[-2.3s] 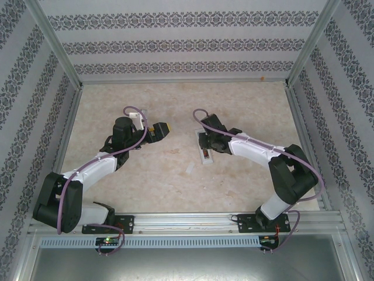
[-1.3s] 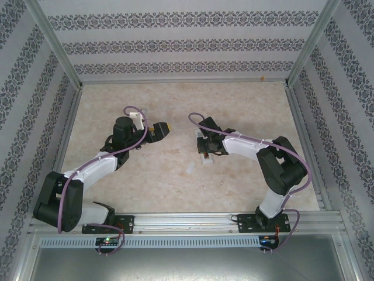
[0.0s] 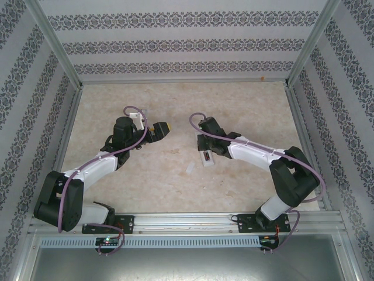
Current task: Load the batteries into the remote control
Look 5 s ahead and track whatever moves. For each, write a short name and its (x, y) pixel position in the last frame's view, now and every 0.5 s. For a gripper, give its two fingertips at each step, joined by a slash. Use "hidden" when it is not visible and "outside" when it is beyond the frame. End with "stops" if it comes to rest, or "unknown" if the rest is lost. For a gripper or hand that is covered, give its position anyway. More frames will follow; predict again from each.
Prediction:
small white battery cover: (190, 168) (190, 168) (190, 168) (190, 168) hidden hidden hidden (188, 140) (188, 141) (184, 143) (178, 145)
robot's left gripper: (158, 130)/(170, 126) (158, 131)/(170, 127) (158, 130)/(170, 126) (153, 129)/(167, 126) (148, 130)/(163, 128) (147, 130)/(163, 128) (159, 132)/(171, 130) (178, 134)/(185, 130) (186, 139)/(189, 137) (185, 139)/(186, 139) (171, 138)/(171, 138)
robot's right gripper: (203, 140)/(204, 140) (206, 151)/(206, 151) (205, 152)/(206, 152) (189, 159)/(198, 160) (185, 165)/(196, 166) (187, 167)/(193, 167) (189, 144)/(194, 144) (187, 144)/(191, 142) (187, 146)/(190, 143) (186, 148)/(192, 141) (183, 152)/(188, 141)

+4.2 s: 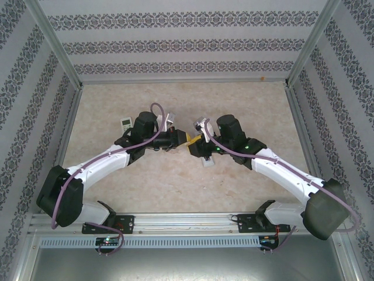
small white battery cover: (188, 142) (182, 144) (175, 146) (177, 137) (181, 126) (206, 153) hidden (193, 156) (193, 156) hidden hidden
robot's left gripper: (190, 140)/(191, 139) (176, 139)/(176, 138) (170, 138)/(171, 138) (169, 137)/(169, 137) (153, 133)/(165, 125) (155, 127)/(171, 129) (157, 126)/(173, 130) (157, 126)/(173, 130) (142, 127)/(160, 127) (140, 129)/(158, 128) (139, 130)/(157, 129)
robot's right gripper: (187, 147)/(190, 143) (185, 157)/(192, 145) (178, 151)/(182, 141) (171, 143)/(173, 141) (184, 128)/(184, 128) (204, 148)/(204, 148) (203, 151)/(204, 151) (204, 150)/(207, 151) (188, 153)/(197, 151) (188, 156)/(197, 153) (186, 157)/(192, 154)

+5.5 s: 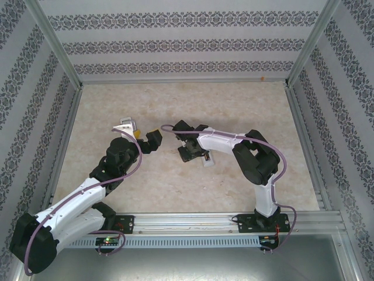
robot's right gripper: (187, 157)/(192, 155) (190, 154)/(195, 152) (189, 158)/(196, 155) (188, 159)/(193, 157) (188, 157)/(192, 155) (204, 148)/(209, 147) (203, 151)/(208, 150) (202, 153)/(206, 152) (204, 153)/(209, 152) stops

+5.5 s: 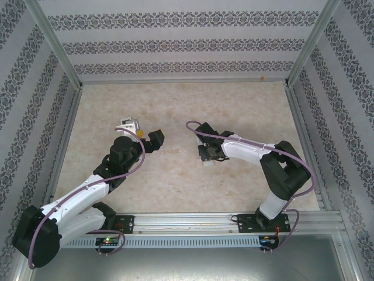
robot's right gripper: (206, 155)/(209, 154) (207, 159)/(211, 158) (205, 148)/(206, 148) (205, 151)/(206, 151) (205, 153)/(206, 153) (204, 144)/(206, 144) (204, 150)/(205, 150) (200, 150)/(214, 149) (200, 155)/(213, 153) (207, 150)/(207, 149) (206, 150)/(207, 150)

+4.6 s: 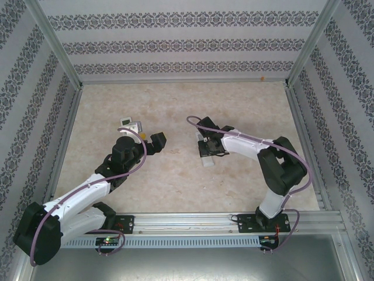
long white remote control: (204, 148) (204, 148) (204, 148) (204, 148) (202, 147) (201, 145) (199, 143) (183, 145) (171, 142) (154, 131) hidden
small white battery cover: (207, 157) (207, 157) (207, 157) (207, 157) (205, 156) (203, 155) (202, 154) (186, 156) (174, 153) (153, 140) hidden
robot's left gripper: (145, 135)/(163, 133) (146, 135)/(163, 133) (146, 135)/(163, 133) (146, 134)/(163, 133) (147, 134)/(164, 133) (146, 134)/(163, 133) (152, 134)/(168, 131) (176, 139)/(180, 136) (175, 136)/(177, 135) (151, 121)/(154, 122) (151, 112)/(153, 113)
robot's right gripper: (206, 151)/(207, 151) (206, 150)/(207, 150) (205, 151)/(206, 151) (206, 155)/(206, 155) (198, 148)/(214, 146) (199, 154)/(210, 152) (196, 149)/(204, 148) (177, 152)/(184, 151) (182, 141)/(194, 139) (204, 137)/(218, 138) (211, 137)/(225, 139)

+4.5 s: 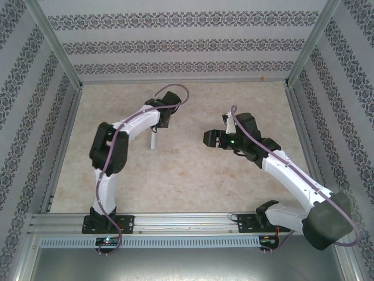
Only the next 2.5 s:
long white remote control: (154, 131) hidden hidden (154, 121) stops
robot's left gripper: (151, 121)/(154, 122) (151, 112)/(153, 113) (154, 114)/(160, 117) (148, 104)/(165, 105) (98, 144)/(120, 140) (104, 132)/(124, 131)
robot's right gripper: (204, 137)/(218, 138) (211, 137)/(225, 139) (220, 136)/(234, 139) (241, 135)/(259, 141) (244, 132)/(264, 134) (244, 126)/(264, 128)

